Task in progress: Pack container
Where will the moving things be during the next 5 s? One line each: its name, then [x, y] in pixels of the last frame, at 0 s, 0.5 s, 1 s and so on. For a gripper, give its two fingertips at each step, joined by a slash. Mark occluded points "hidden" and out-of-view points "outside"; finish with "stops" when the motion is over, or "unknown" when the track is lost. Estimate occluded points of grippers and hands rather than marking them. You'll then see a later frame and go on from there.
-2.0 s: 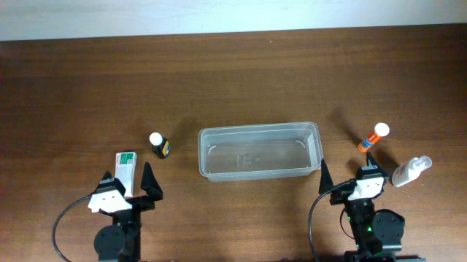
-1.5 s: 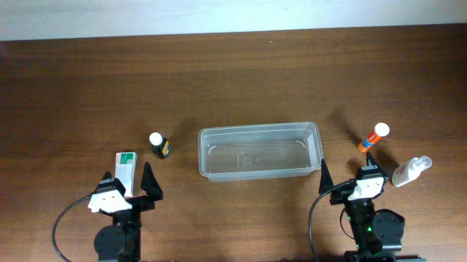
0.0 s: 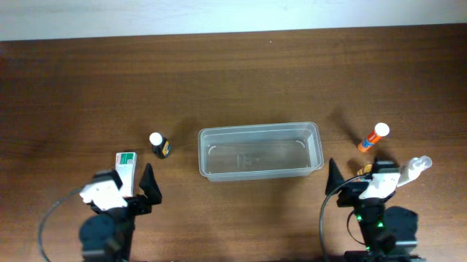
left gripper: [108, 173]/[150, 164] [110, 163]/[150, 155] [111, 154]/[151, 148] stops
right gripper: [331, 158]/[378, 156] [352, 135]/[394, 141] [367, 118]/[406, 131] [361, 121]/[398, 135] [368, 124]/[390, 135] [373, 127]/[389, 134] [360, 132]/[384, 139] [358, 131]/[386, 139] [370, 124]/[396, 135] [372, 127]/[393, 137] [372, 130]/[386, 136]

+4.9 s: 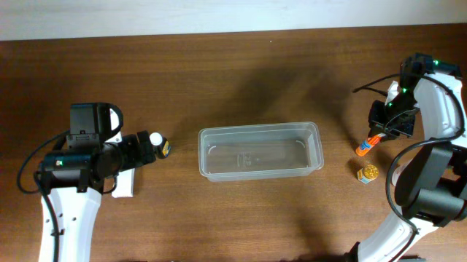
orange tube with white cap: [371, 142] [356, 136] [320, 130] [308, 140] stops
white bottle with clear cap: [410, 171] [410, 171] [410, 171] [410, 171] [410, 171] [410, 171] [410, 171] [410, 171] [406, 165] [390, 150] [334, 144]
right gripper: [372, 131]/[386, 138] [356, 127]/[370, 134] [321, 126]/[333, 134] [305, 136]/[318, 141] [304, 135]/[319, 139] [364, 127]/[392, 140] [409, 141]/[441, 164] [413, 156]/[433, 174] [410, 154]/[422, 166] [394, 142]/[406, 154] [340, 139]/[351, 150]

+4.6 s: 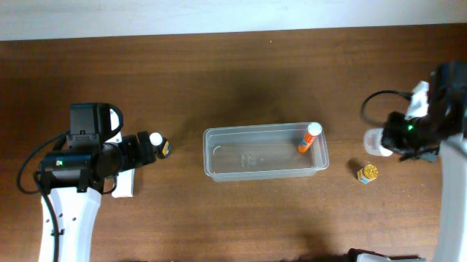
white bottle with clear cap: [380, 142] [323, 145] [315, 155] [316, 156] [314, 155] stops
right gripper: [385, 137]/[396, 148] [329, 139]/[339, 150] [313, 148]/[328, 154] [312, 149]/[328, 154] [344, 150]/[370, 163] [364, 157]/[397, 178] [352, 161]/[383, 183] [357, 165]/[378, 181] [361, 163]/[377, 173] [336, 150]/[352, 157] [305, 143]/[321, 147]

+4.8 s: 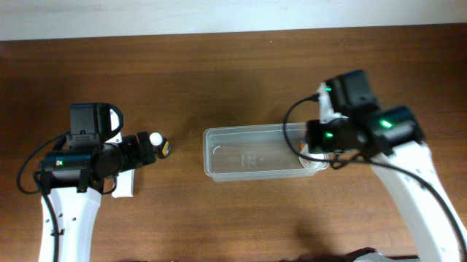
small jar with gold lid: hidden hidden [293, 149] [275, 146] [271, 146] [271, 146] [271, 146] [271, 146] [271, 146] [271, 146] hidden
dark bottle with white cap: [160, 146] [160, 146] [160, 146] [160, 146] [160, 146] [160, 146] [159, 145] [159, 144] [184, 141] [226, 135] hidden
left gripper: [111, 154]/[151, 148] [111, 154]/[151, 148] [111, 154]/[151, 148] [117, 152]/[157, 147] [142, 143]/[179, 144] [148, 144]/[172, 146] [151, 144]/[168, 147] [151, 144]/[167, 146] [174, 140]/[191, 144] [215, 134]/[231, 142] [265, 147]/[279, 155]
right gripper: [310, 142]/[326, 147] [298, 145]/[314, 147] [285, 148]/[301, 147] [309, 122]/[344, 128] [363, 125]/[403, 138] stops

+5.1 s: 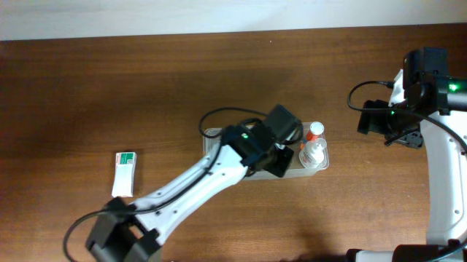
white and green box: [124, 175] [124, 175] [124, 175] [124, 175] [124, 175] [125, 175] [132, 164] [173, 151] [239, 156] [243, 165] [243, 165]
left gripper: [276, 150]/[290, 159] [249, 144]/[271, 155] [223, 139]/[252, 151] [149, 134]/[188, 135] [112, 152]/[151, 146] [110, 167]/[140, 161] [121, 159]/[139, 154] [164, 144]/[181, 146] [223, 139]/[239, 151] [163, 116]/[199, 126] [112, 138]/[154, 132]
right gripper: [361, 125]/[401, 138] [361, 125]/[401, 138] [361, 125]/[401, 138] [361, 125]/[401, 138] [361, 125]/[401, 138] [361, 125]/[401, 138] [361, 125]/[401, 138] [361, 125]/[401, 138] [360, 125]/[400, 137] [355, 122]/[395, 132] [345, 119]/[387, 127]

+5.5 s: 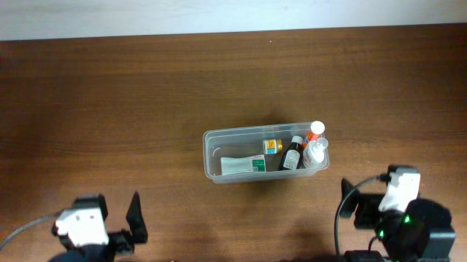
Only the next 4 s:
left gripper: [95, 196]/[136, 191] [97, 212]/[139, 208] [97, 213]/[139, 209] [97, 213]/[139, 209] [98, 207]/[140, 203] [99, 199]/[141, 195] [102, 189]/[144, 184] [108, 173]/[150, 168] [109, 170]/[152, 164]
right gripper: [344, 179]/[390, 179] [342, 191]/[389, 190] [335, 170]/[384, 165] [327, 158]/[375, 151] stops

